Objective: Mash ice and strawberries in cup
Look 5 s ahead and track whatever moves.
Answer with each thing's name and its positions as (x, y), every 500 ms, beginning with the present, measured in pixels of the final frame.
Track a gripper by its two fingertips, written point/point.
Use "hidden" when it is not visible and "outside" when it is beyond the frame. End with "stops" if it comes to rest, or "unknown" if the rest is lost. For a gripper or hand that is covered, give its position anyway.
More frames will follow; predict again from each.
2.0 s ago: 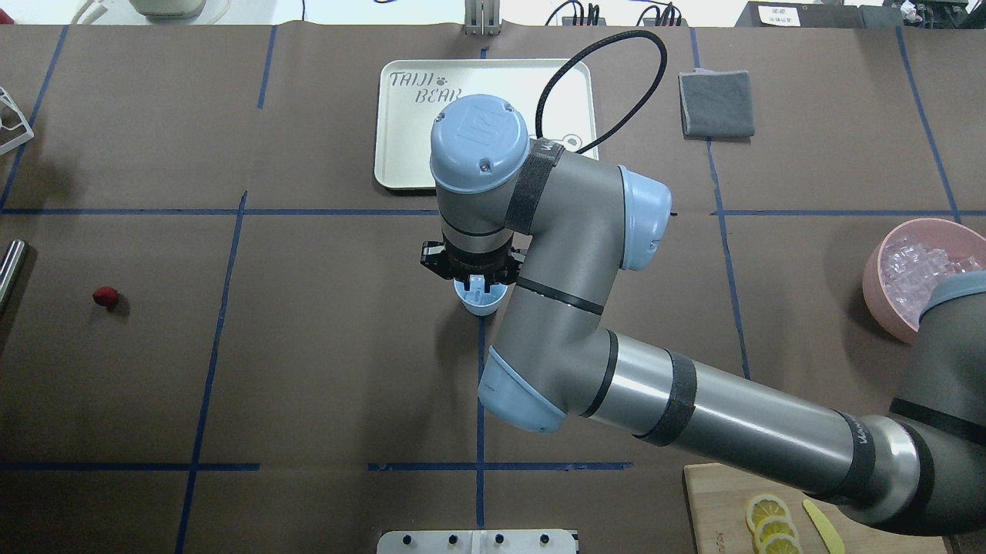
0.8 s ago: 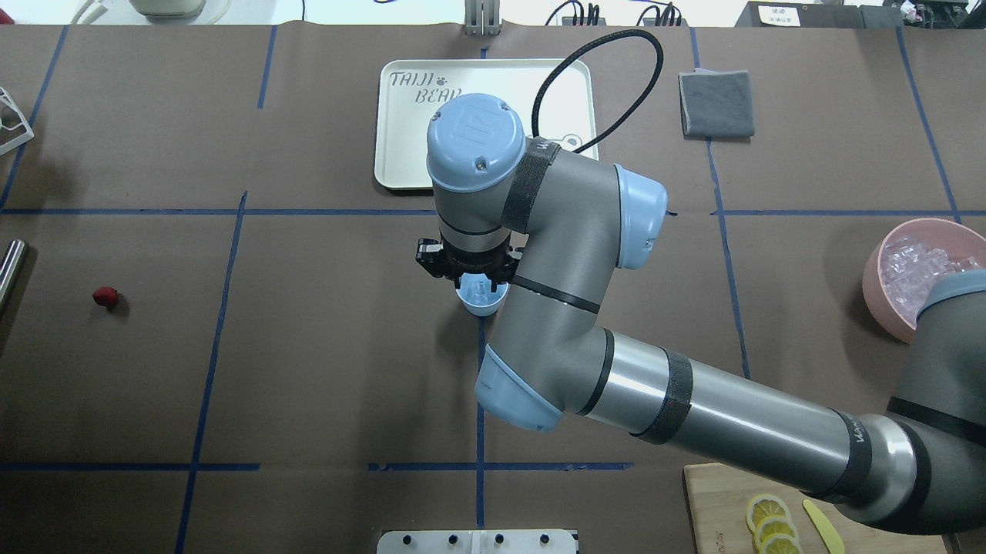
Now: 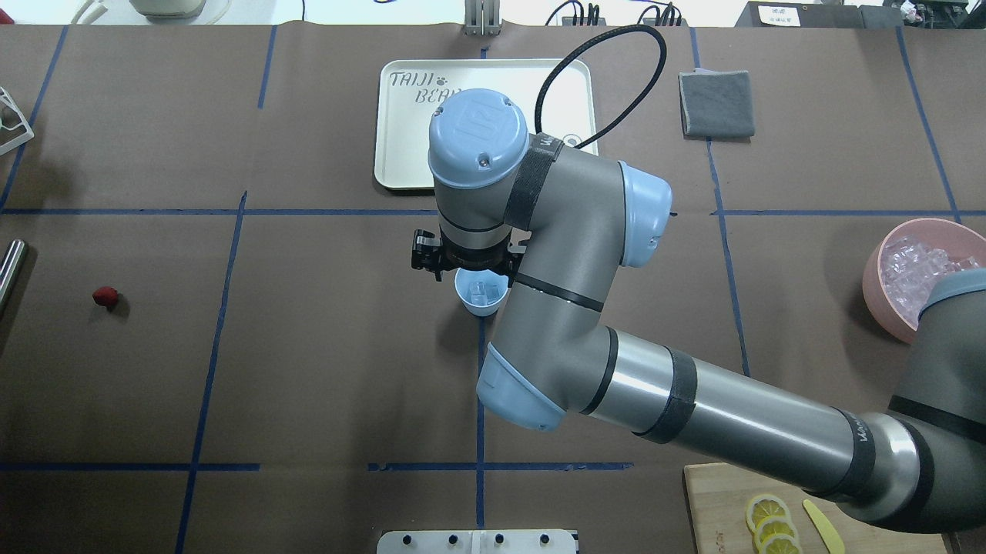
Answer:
robot's left gripper: outside outside outside outside/(38, 260) (59, 282)/(117, 280) (85, 291)/(140, 290) (83, 295)/(139, 294) (84, 296)/(133, 295) (100, 296)/(120, 295) (104, 281)/(124, 280) (178, 230)/(199, 227)
robot's right gripper: (444, 273)/(507, 279) (467, 228)/(535, 235) (595, 191)/(662, 188) (770, 154)/(835, 144) (933, 164)/outside (969, 179)/outside (970, 179)/outside (969, 179)/outside (970, 180)/outside (975, 182)/outside outside

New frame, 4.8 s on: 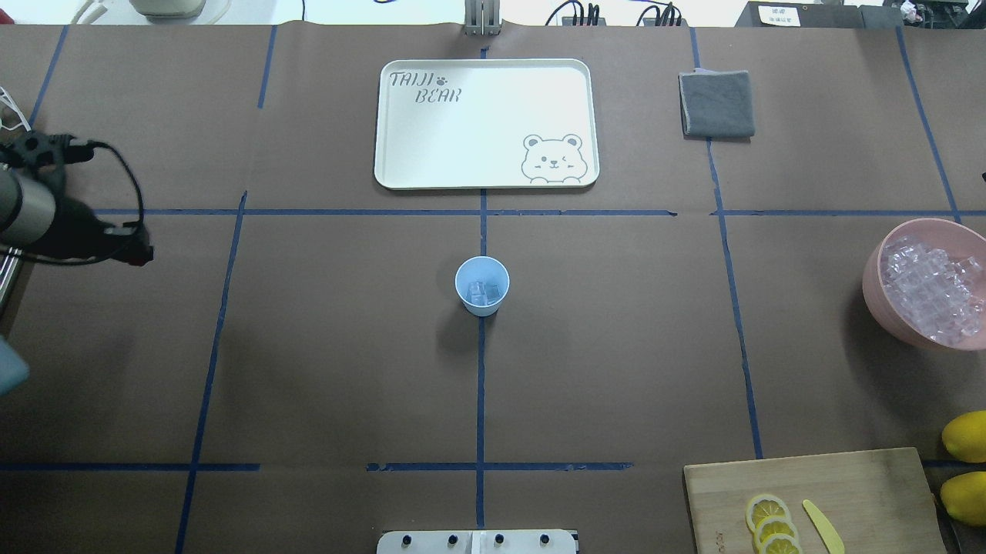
red strawberry: hidden (302, 226) (351, 239) (407, 254) (463, 269) (475, 275) (474, 279) stops
robot's left gripper: (132, 256)/(153, 254) (275, 223)/(297, 218) (386, 231)/(407, 223) (441, 253)/(462, 245) (466, 273)/(486, 266) (468, 276)/(489, 269) (456, 277)/(496, 263) (448, 276)/(507, 255) (392, 236)/(452, 215) (242, 208)/(304, 199) (67, 193)/(130, 199)

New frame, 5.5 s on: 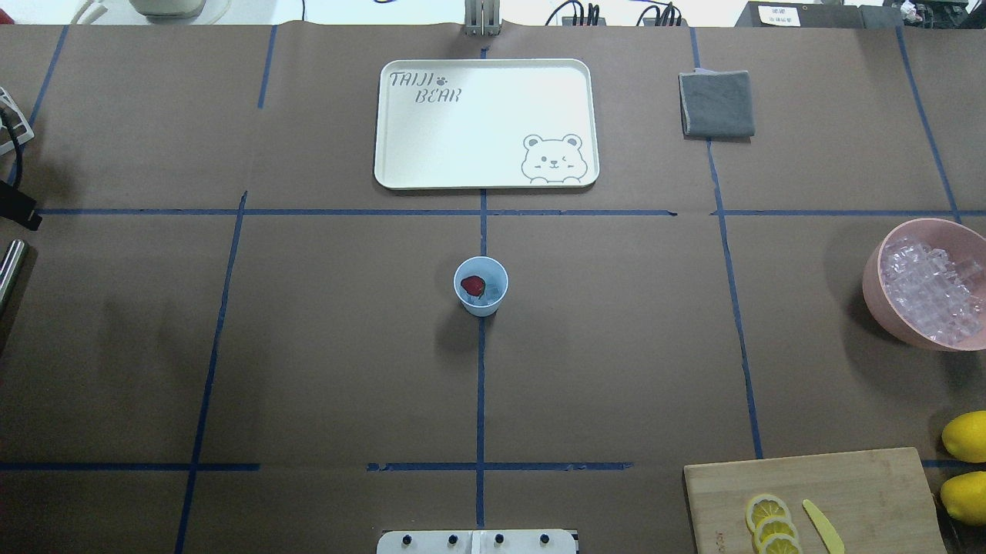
steel muddler with black tip: (3, 285) (3, 285) (3, 285) (3, 285) (3, 285) (3, 285) (4, 283) (15, 268) (57, 207) (100, 146) (190, 116)
robot's left gripper: outside/(38, 225) outside/(29, 233) outside/(15, 250) outside/(14, 260) outside/(27, 274) outside/(33, 276) outside/(28, 277) (12, 262)/(29, 263) (30, 182)/(47, 186) (78, 85)/(95, 93) (202, 75)/(221, 82)

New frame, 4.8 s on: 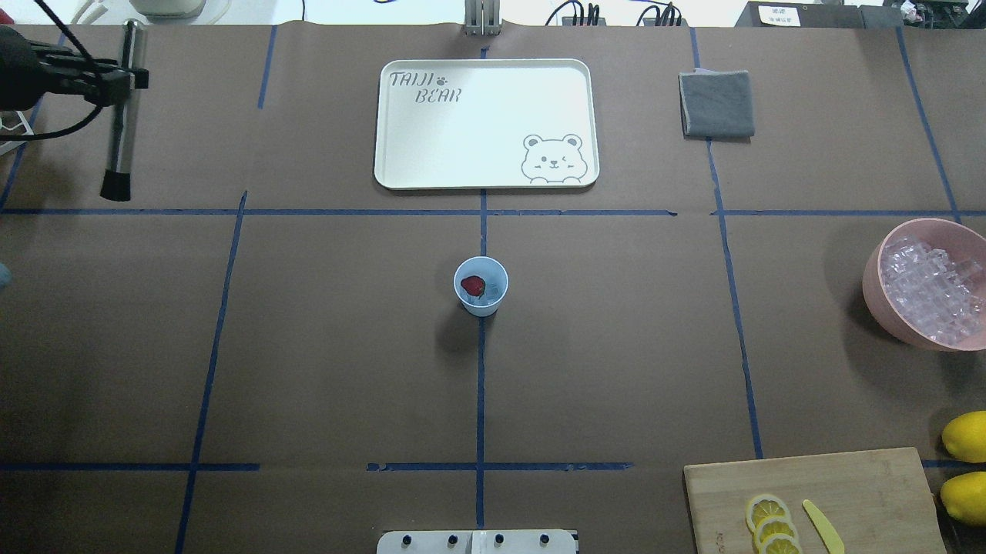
steel muddler with black tip: (125, 111) (272, 121) (351, 144) (413, 213) (451, 221) (450, 215) (463, 213) (470, 215) (473, 220) (475, 225) (477, 229)
robot's left gripper: (133, 71)/(152, 78) (269, 79)/(289, 85) (351, 103)/(372, 108) (400, 178)/(421, 184) (440, 185)/(461, 192) (441, 178)/(463, 186) (455, 176)/(477, 184) (461, 181)/(482, 188) (468, 186)/(489, 192) (467, 191)/(487, 198) (467, 199)/(486, 205)

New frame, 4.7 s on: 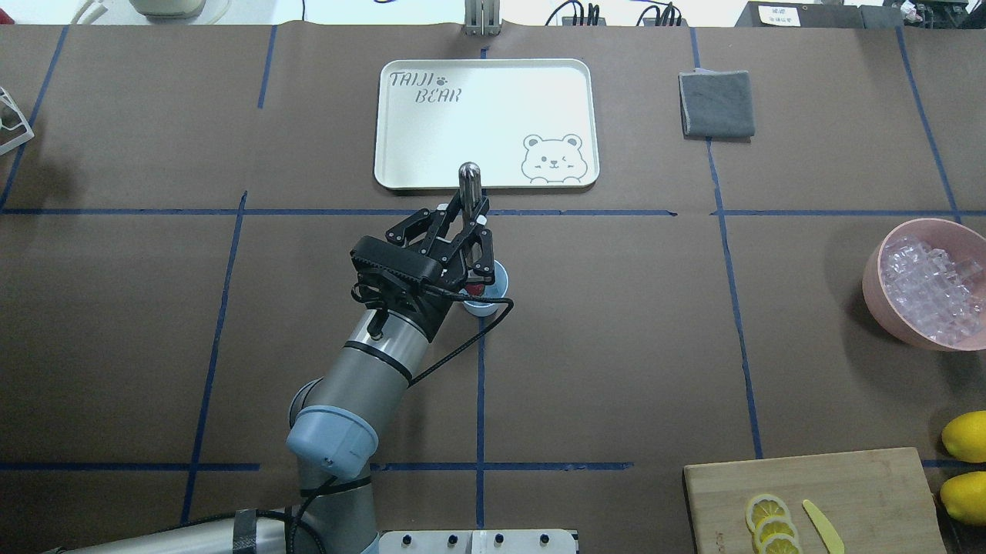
steel muddler with black tip: (476, 226) (477, 231) (478, 235) (480, 238) (482, 234) (484, 231) (479, 207) (432, 181) (350, 166) (268, 151) (163, 178)
robot's left gripper: (466, 194)/(486, 200) (467, 200)/(487, 206) (467, 205)/(486, 211) (469, 208)/(488, 214) (471, 209)/(490, 215) (473, 205)/(493, 211) (477, 176)/(497, 183) (451, 114)/(471, 122) (382, 75)/(399, 80) (276, 95)/(290, 95) (150, 144)/(164, 140)

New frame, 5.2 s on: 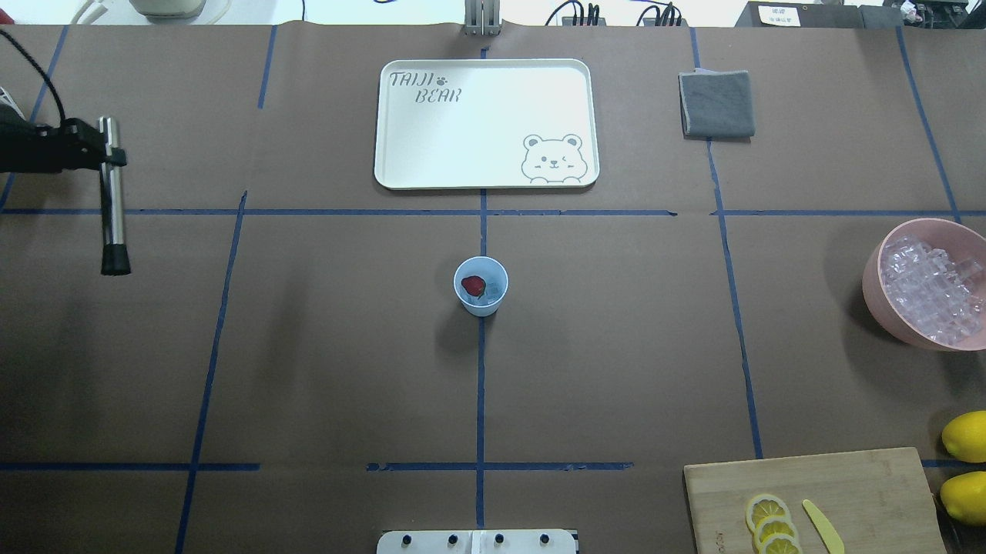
steel muddler with black tip: (113, 197) (68, 235) (24, 272) (0, 292) hidden (2, 288) stops
robot's left gripper: (109, 168)/(124, 163) (46, 228)/(64, 226) (9, 261)/(28, 261) outside/(6, 274) outside outside/(6, 272) outside/(4, 266) outside outside outside outside

